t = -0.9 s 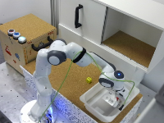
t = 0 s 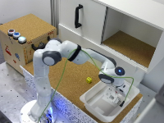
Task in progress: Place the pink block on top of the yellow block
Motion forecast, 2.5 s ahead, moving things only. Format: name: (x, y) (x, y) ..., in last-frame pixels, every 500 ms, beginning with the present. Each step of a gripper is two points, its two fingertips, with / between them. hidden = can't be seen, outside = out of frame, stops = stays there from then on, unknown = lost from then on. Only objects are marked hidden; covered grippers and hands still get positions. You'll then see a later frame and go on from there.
pink block: (116, 92) (104, 84) (93, 80) (91, 76) (88, 77) (86, 77)
gripper: (118, 93)/(115, 91) (107, 84)/(104, 82) (96, 79)/(92, 77) (93, 77)/(90, 75) (90, 77)/(87, 76) (89, 77)/(86, 76)

